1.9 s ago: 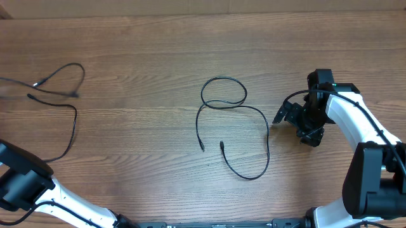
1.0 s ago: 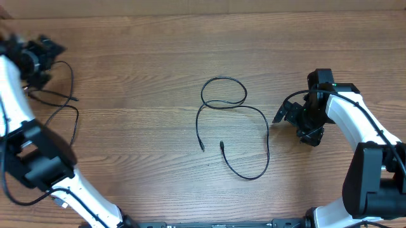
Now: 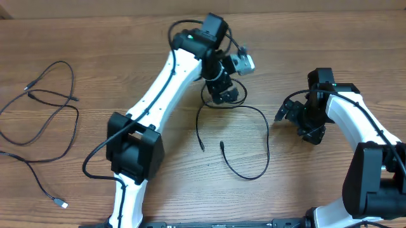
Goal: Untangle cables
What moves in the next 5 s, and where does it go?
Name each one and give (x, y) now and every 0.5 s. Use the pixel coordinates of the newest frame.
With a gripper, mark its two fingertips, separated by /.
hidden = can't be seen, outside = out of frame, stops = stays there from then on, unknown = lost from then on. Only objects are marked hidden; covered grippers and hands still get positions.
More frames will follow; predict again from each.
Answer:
short black cable: (233, 123) (233, 123) (234, 120) (236, 112) (211, 50) (103, 43) (48, 56) (30, 70) (40, 87) (42, 91) (42, 91)
robot's left gripper: (226, 73)/(236, 99) (229, 85)/(236, 110) (235, 96)/(240, 114) (234, 99)/(234, 99) (213, 25)/(214, 25) (85, 18)/(85, 18) (10, 40)/(10, 40) outside (3, 92)/(11, 59) (60, 87)/(87, 67) (109, 88)/(140, 81)
robot's right gripper: (278, 121)/(302, 138) (295, 118)/(316, 139) (301, 118)/(322, 140) (301, 118)/(322, 140) (301, 118)/(322, 140) (301, 118)/(322, 140) (301, 118)/(322, 140) (301, 120)/(322, 142) (300, 121)/(322, 143) (298, 120)/(320, 142) (299, 110)/(324, 127)

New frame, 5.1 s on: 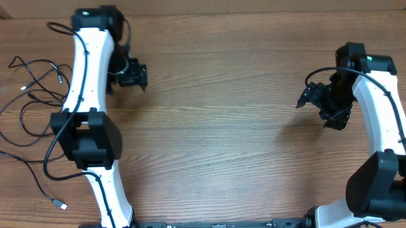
robot's left gripper: (117, 94)/(145, 89) (151, 97)/(186, 101) (173, 103)/(209, 113) (173, 103)/(209, 113) (173, 103)/(209, 113) (195, 93)/(231, 98) (207, 76)/(243, 95) (165, 73)/(199, 93) (143, 98)/(179, 122) (121, 118)/(156, 130) (113, 124)/(146, 127)
robot's right gripper: (299, 108)/(323, 125) (289, 101)/(321, 116) (292, 100)/(325, 116) stops

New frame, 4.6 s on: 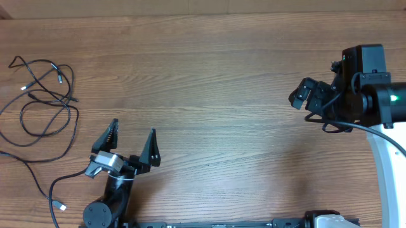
robot's left gripper: (119, 120)/(153, 129) (115, 125)/(148, 128) (118, 134)/(149, 134) stops
robot's right gripper: (292, 100)/(325, 115) (292, 99)/(325, 115) (292, 99)/(325, 115) (292, 100)/(325, 115) (292, 99)/(325, 115) (292, 99)/(325, 115) (292, 99)/(325, 115) (292, 99)/(324, 115) (290, 80)/(322, 93) (286, 89)/(314, 94) (293, 90)/(322, 90)

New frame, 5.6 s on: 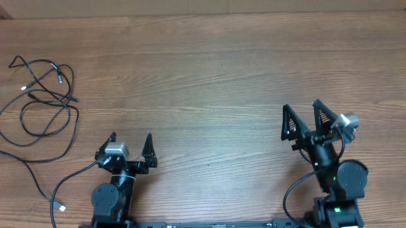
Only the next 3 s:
robot's right gripper: (288, 107)/(314, 102) (289, 118)/(316, 116) (289, 128)/(320, 127) stops

